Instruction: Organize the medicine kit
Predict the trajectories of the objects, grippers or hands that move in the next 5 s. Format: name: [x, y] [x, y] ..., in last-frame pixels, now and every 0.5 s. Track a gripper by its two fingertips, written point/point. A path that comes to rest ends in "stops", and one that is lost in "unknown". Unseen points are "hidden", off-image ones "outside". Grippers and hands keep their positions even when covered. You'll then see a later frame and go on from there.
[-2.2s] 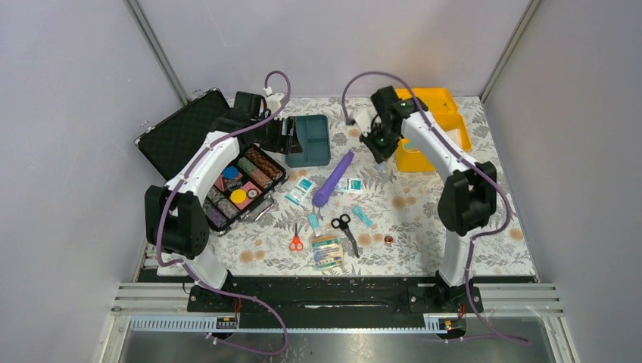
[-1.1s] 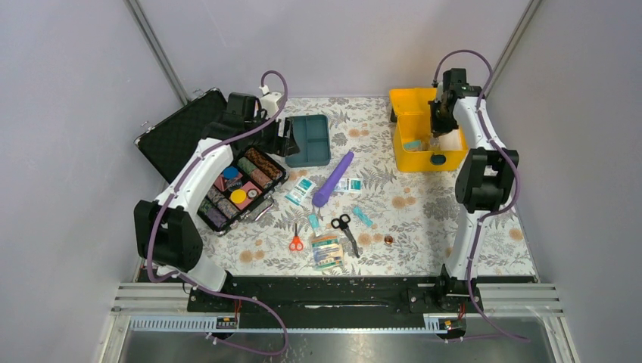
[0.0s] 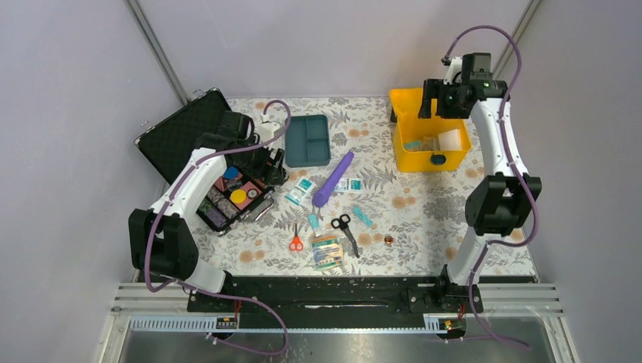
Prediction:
clear bag of bandages: [327, 252] [327, 252] [327, 252] [328, 252] [329, 252] [330, 253] [323, 214] [316, 172] [311, 141] [312, 141] [321, 141]
robot's left gripper: [267, 173]/[283, 182] [276, 179]/[288, 186] [285, 205]/[296, 206] [299, 240]/[311, 242] [312, 243]/[320, 246] [316, 247]/[316, 247] [307, 214]/[307, 214] [304, 171]/[304, 171] [308, 142]/[308, 143] [309, 136]/[309, 136] [303, 135]/[306, 141]
robot's right gripper: [418, 116]/[443, 116] [371, 168]/[381, 157] [355, 203]/[359, 194] [352, 195]/[359, 187] [354, 200]/[362, 192] [360, 194]/[369, 185] [363, 186]/[372, 176] [351, 178]/[361, 166] [330, 144]/[335, 130] [316, 127]/[318, 116] [319, 131]/[319, 131]

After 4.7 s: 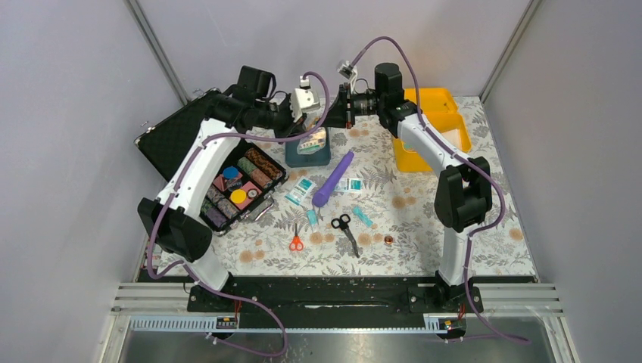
clear bag of bandages: [312, 140] [357, 125] [401, 125] [416, 141] stops
robot's left gripper: [308, 134]/[308, 134] [296, 133]/[306, 145] [295, 136]/[307, 146] [293, 139]/[305, 151] [291, 139]/[305, 151] [286, 137]/[308, 153] [282, 140]/[305, 153] [285, 134]/[305, 137] [294, 150]/[305, 150] [297, 152]/[306, 152] [305, 145]/[317, 144]
robot's right gripper: [316, 124]/[316, 124] [346, 126]/[346, 126] [427, 107]/[427, 107] [417, 138]/[417, 138] [414, 144]/[417, 144] [413, 140]/[425, 138] [417, 125]/[433, 121] [415, 121]/[432, 115] [415, 133]/[432, 128] [414, 138]/[431, 133] [413, 139]/[430, 135]

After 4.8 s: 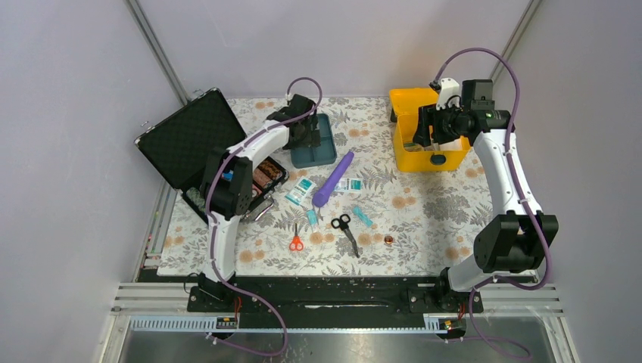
teal divided tray: [312, 140] [312, 140] [314, 139] [329, 129] [338, 144] [337, 157] [340, 152] [342, 148] stops
robot's left gripper: [296, 147]/[315, 145] [308, 152]/[315, 151] [312, 154]/[313, 154] [314, 132]/[314, 132] [318, 145]/[318, 145] [318, 156]/[318, 156] [321, 152]/[321, 152] stops
robot's right gripper: [413, 140]/[430, 135] [413, 139]/[430, 135] [412, 139]/[430, 135] [411, 137]/[427, 128] [374, 144]/[377, 128] [361, 174]/[358, 157] [357, 166]/[356, 160] [355, 161]/[355, 147] [353, 157]/[353, 147] [354, 154]/[354, 147] [352, 150]/[352, 150]

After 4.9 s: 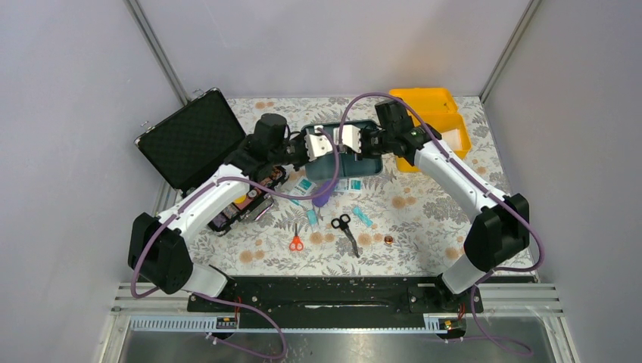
teal divided tray: [342, 149] [381, 140] [419, 126] [440, 119] [438, 124] [435, 128] [433, 126] [437, 112] [434, 118] [431, 123] [432, 125]
robot's left gripper: [323, 151]/[323, 151] [311, 122]/[323, 145] [308, 127]/[322, 149] [302, 133]/[316, 155] [298, 139]/[313, 160] [296, 142]/[310, 163] [294, 142]/[308, 163] [295, 142]/[309, 164] [295, 145]/[309, 167] [290, 152]/[302, 173] [288, 153]/[300, 175]
robot's right gripper: [352, 149]/[352, 149] [372, 152]/[372, 152] [446, 118]/[446, 118] [450, 117]/[450, 117] [448, 122]/[448, 122] [443, 129]/[443, 129] [443, 126]/[443, 126] [447, 116]/[447, 116] [442, 119]/[442, 119] [439, 126]/[439, 126] [442, 129]/[442, 129]

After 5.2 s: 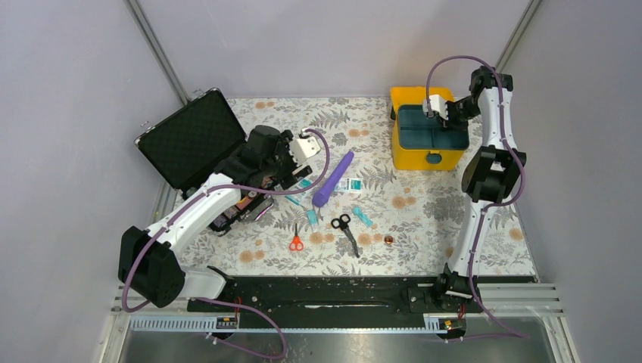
robot's left gripper: [288, 153]/[300, 174] [288, 151]/[300, 173] [287, 146]/[307, 167] [286, 124]/[313, 136] [285, 133]/[312, 142] [278, 147]/[303, 159] [274, 159]/[298, 166] [254, 151]/[279, 154] stops
robot's right gripper: [442, 130]/[442, 130] [441, 136]/[441, 129] [439, 121]/[448, 97] [376, 130]/[390, 111] [376, 164]/[393, 148] [366, 161]/[384, 152] [362, 182]/[366, 166] [359, 193]/[358, 180] [358, 186]/[358, 184] [365, 188]/[365, 188] [356, 190]/[356, 177]

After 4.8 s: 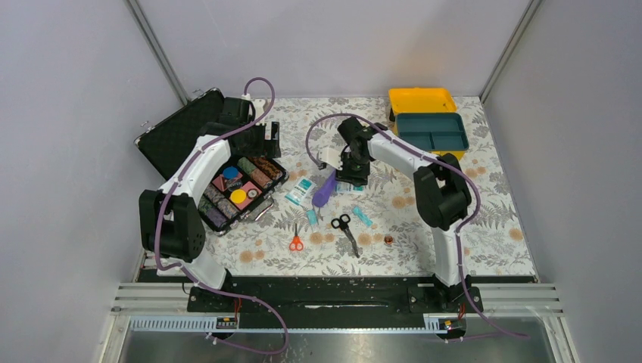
white and teal sachet: [351, 187] [349, 187] [349, 187] [367, 165] [418, 114] [418, 129] [416, 143] stops
robot's left gripper: [256, 152]/[280, 154] [250, 153]/[274, 154] [249, 149]/[273, 149] [251, 149]/[274, 149] [251, 142]/[275, 143] [250, 141]/[273, 142] [250, 142]/[273, 143] [250, 146]/[273, 147] [272, 166]/[287, 169] [298, 173]/[309, 178] [299, 179]/[306, 182]
robot's right gripper: [357, 186]/[357, 175] [355, 192]/[355, 180] [356, 188]/[356, 186] [374, 168]/[374, 167] [425, 114]/[425, 113] [426, 135]/[426, 134] [421, 146]/[421, 143] [421, 145]/[421, 131] [388, 139]/[406, 125] [379, 146]/[401, 138] [381, 148]/[404, 140]

